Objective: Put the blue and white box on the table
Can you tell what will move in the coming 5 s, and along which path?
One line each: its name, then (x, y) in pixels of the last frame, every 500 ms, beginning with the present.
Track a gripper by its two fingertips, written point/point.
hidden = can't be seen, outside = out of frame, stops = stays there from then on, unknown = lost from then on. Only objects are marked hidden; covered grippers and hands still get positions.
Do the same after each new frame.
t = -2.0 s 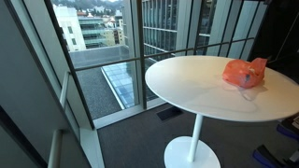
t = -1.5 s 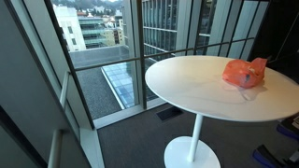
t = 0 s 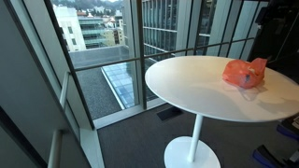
blue and white box: (245, 77) (245, 77) (245, 77) (245, 77) (245, 77) (245, 77) (245, 77) (245, 77) (245, 77) (245, 75) (244, 70)
gripper: (278, 34)/(260, 35) (274, 45)/(257, 46) (264, 57)/(249, 58) (263, 62)/(248, 64) (264, 66)/(249, 68) (262, 68)/(248, 69) (258, 68)/(244, 70) (254, 68)/(241, 70) (253, 70)/(239, 72) (251, 72)/(241, 74) (249, 65)/(240, 66)

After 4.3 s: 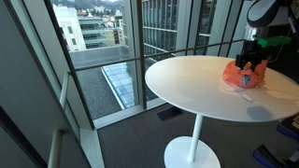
blue and white box: (245, 77) (244, 72) (240, 69) (232, 67) (223, 65) (217, 68) (213, 76) (211, 80) stops
gripper: (252, 72)/(240, 74) (250, 69)/(241, 70) (247, 60)/(238, 61) (241, 55)/(232, 57) (230, 54)/(221, 55) (223, 62)/(214, 64) (219, 70)/(211, 73) (217, 73)/(209, 75) (220, 74)/(210, 77) (225, 74)/(212, 77) (234, 65)/(221, 68)

